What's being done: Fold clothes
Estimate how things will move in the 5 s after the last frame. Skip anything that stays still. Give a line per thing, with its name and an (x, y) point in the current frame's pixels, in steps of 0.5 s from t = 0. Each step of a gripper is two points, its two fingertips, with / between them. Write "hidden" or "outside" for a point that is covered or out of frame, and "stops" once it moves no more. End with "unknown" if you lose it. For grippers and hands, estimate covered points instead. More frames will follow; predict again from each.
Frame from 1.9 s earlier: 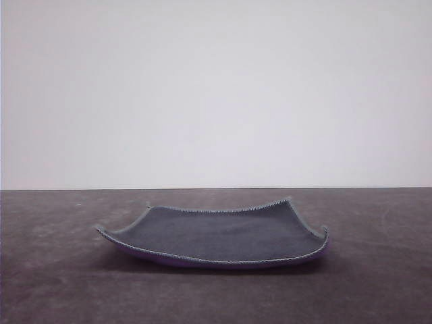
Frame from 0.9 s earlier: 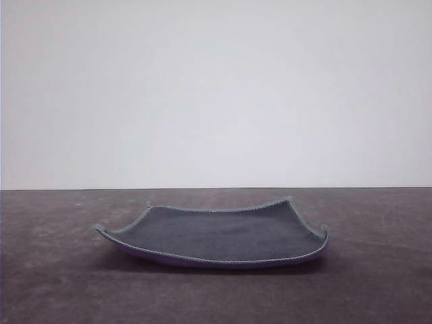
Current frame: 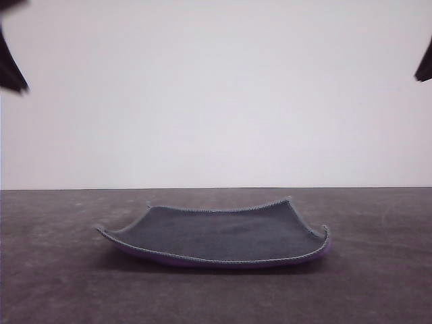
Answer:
purple and grey cloth: (217, 237) (217, 237) (217, 237) (217, 237) (217, 237) (217, 237) (217, 237) (217, 232) (216, 225) (215, 220) (215, 220)
robot's left gripper: (17, 80)/(18, 80) (75, 150)/(76, 149) (75, 150)/(101, 132) (109, 164)/(126, 149) (139, 194)/(153, 180) (159, 213)/(173, 200) (168, 211)/(174, 205) (168, 211)/(168, 211) (158, 197)/(159, 196) (143, 190)/(144, 188) (143, 198)/(144, 196)
robot's right gripper: (419, 75)/(420, 75) (378, 131)/(378, 132) (355, 124)/(390, 145) (313, 144)/(343, 168) (280, 182)/(306, 203) (266, 191)/(292, 212) (271, 204)/(275, 207) (275, 199)/(276, 199) (273, 189)/(273, 189) (286, 188)/(286, 188) (297, 177)/(297, 178)

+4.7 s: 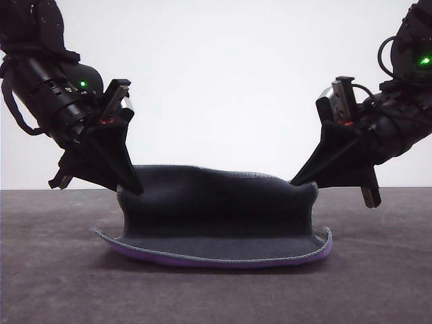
purple and grey cloth: (215, 218) (216, 226) (218, 243) (218, 243) (218, 243) (218, 243) (218, 243) (210, 241) (197, 237) (186, 235) (177, 234)
robot's left gripper: (139, 194)/(140, 193) (139, 199)/(141, 197) (128, 208)/(145, 185) (114, 172)/(130, 150) (68, 94)/(86, 77) (52, 90)/(71, 73) stops
robot's right gripper: (291, 184)/(292, 185) (300, 176)/(300, 177) (298, 159)/(307, 192) (327, 125)/(338, 155) outside (406, 155)/outside (334, 221)/(359, 249) (303, 232)/(312, 243) (279, 213)/(279, 213) (180, 174)/(180, 174) (136, 179)/(142, 189)

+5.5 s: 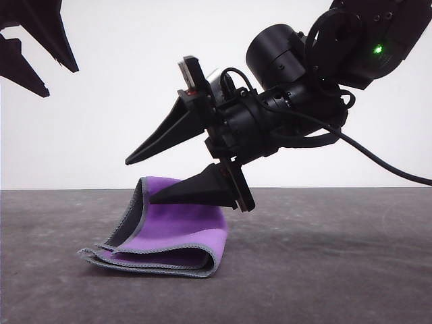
robot's left gripper: (51, 90)/(71, 73) (30, 97)/(51, 84) (10, 104)/(32, 92) (12, 99)/(12, 98) (17, 95)/(18, 95) outside outside outside stops
robot's right gripper: (127, 164)/(143, 193) (226, 116)/(244, 133) (388, 87)/(410, 95) outside outside outside outside outside outside outside outside

